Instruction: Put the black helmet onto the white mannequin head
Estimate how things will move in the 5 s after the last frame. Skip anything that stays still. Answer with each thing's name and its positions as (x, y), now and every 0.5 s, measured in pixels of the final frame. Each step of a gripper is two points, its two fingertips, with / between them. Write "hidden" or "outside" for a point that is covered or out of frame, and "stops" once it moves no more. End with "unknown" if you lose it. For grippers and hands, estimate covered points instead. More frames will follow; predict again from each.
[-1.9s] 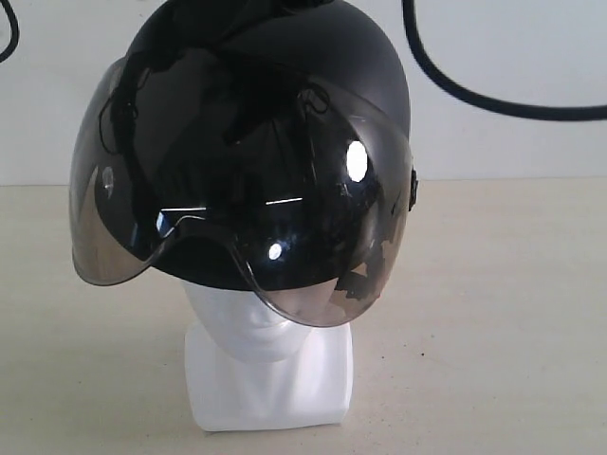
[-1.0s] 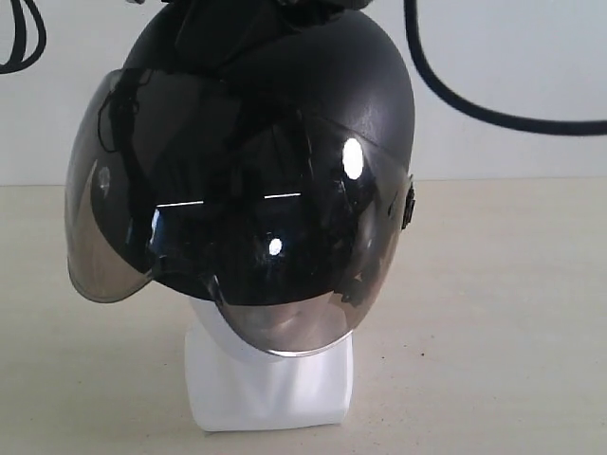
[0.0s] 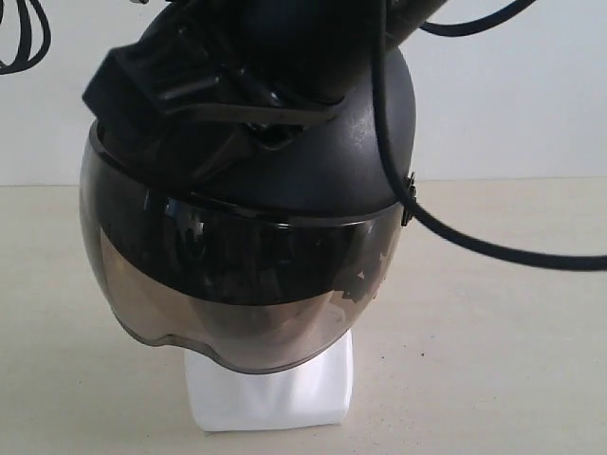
left gripper: outside outside outside outside outside (107, 56)/(107, 48) (108, 89)/(109, 82) (107, 118)/(108, 110) (97, 125)/(99, 117) outside outside
right gripper: (176, 179)/(166, 171) (183, 186)/(172, 178) (195, 203)/(184, 194) (428, 61)/(421, 53) (469, 94)/(465, 85) (446, 158)/(444, 149) (418, 135)/(418, 127) (394, 115)/(393, 107) (385, 109)/(384, 100) outside outside

